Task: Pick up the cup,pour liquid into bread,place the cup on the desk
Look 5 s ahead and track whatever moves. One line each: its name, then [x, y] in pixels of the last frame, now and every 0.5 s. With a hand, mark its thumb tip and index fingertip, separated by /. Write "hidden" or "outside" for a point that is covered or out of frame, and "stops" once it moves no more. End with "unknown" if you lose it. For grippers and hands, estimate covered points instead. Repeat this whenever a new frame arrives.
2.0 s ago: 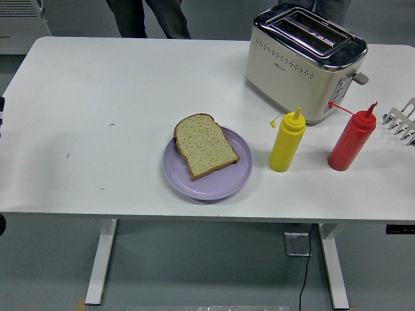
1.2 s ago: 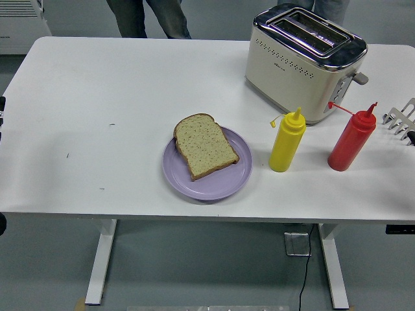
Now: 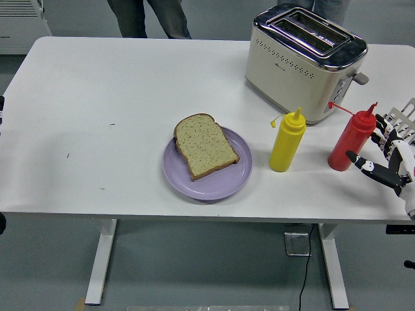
red squeeze bottle: [352, 139] [352, 139] [352, 139] [354, 138] [357, 135] [373, 117] [390, 70] [376, 33] [347, 13] [319, 3] [296, 2]
right robot hand: [347, 152]/[377, 115] [340, 147]/[372, 113] [341, 146]/[369, 118] [345, 145]/[367, 121] [351, 140]/[371, 120] [365, 122]/[387, 102] [387, 76]/[407, 57] [368, 43]/[393, 23] [338, 21]/[361, 6] [310, 13]/[329, 0] [295, 15]/[306, 0]

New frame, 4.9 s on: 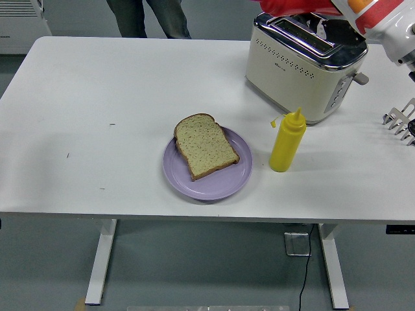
red squeeze bottle: [300, 3] [285, 1] [280, 0] [285, 3] [290, 15] hidden hidden [286, 8] [289, 18] hidden hidden
right robot hand: [297, 16]/[309, 0] [291, 11]/[298, 0] [294, 2]/[299, 0] [298, 11]/[296, 0] [304, 24]/[292, 3] [315, 6]/[306, 1] [320, 0]/[311, 0] [304, 14]/[295, 0] [306, 26]/[290, 2] outside outside

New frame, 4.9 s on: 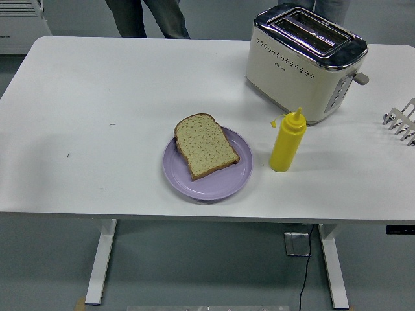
red squeeze bottle: hidden hidden [414, 13] [414, 42] [413, 84] [404, 115] [389, 137] [389, 133] [390, 137] [391, 143] [392, 147]
right robot hand: outside outside outside outside outside [396, 125]/[414, 110] [384, 139]/[405, 121] [382, 135]/[403, 118] [383, 138]/[403, 122] [384, 147]/[404, 130] [380, 156]/[405, 137]

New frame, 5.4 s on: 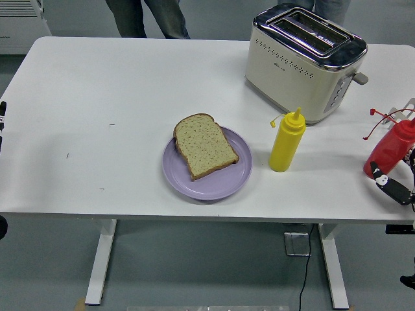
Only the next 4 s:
right robot hand: [373, 163]/[405, 139] [377, 155]/[411, 136] [383, 156]/[414, 137] [402, 147]/[414, 133] outside outside outside outside outside

